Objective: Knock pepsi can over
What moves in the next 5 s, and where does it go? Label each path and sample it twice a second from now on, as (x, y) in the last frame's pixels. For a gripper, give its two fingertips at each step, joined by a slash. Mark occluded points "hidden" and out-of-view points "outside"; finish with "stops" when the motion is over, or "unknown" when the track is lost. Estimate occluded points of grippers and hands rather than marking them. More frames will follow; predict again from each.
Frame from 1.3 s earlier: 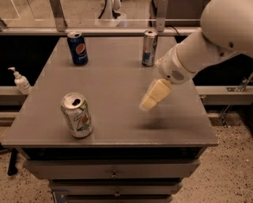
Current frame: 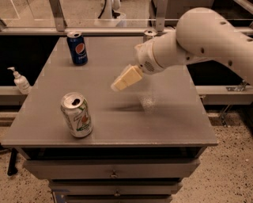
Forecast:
blue pepsi can: (77, 49) (77, 49) (77, 49) (77, 49) (77, 49) (78, 48) (80, 48) (84, 50) (93, 51) (111, 50) (124, 53)
robot gripper with yellow fingers: (114, 88)/(136, 48) (98, 77)/(121, 40) (87, 71)/(110, 37) (77, 66)/(101, 35) (72, 60)/(95, 35) (71, 54)/(87, 37) (73, 53)/(83, 41) (78, 56)/(88, 42) (87, 58)/(97, 44) (105, 57)/(113, 43) (119, 60)/(125, 46)

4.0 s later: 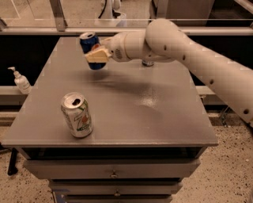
blue pepsi can: (93, 51) (111, 50) (124, 53) (133, 58) (137, 65) (142, 72) (145, 77) (147, 80) (147, 82) (146, 86) (146, 86)
robot gripper with yellow fingers: (87, 58)/(97, 44) (105, 57)/(113, 43) (119, 60)/(125, 46) (129, 66)/(134, 51) (135, 73)/(138, 58) (140, 79)/(142, 64) (144, 85)/(145, 70) (146, 89)/(147, 73) (146, 90)/(148, 74) (146, 99)/(151, 64) (149, 101)/(156, 59)

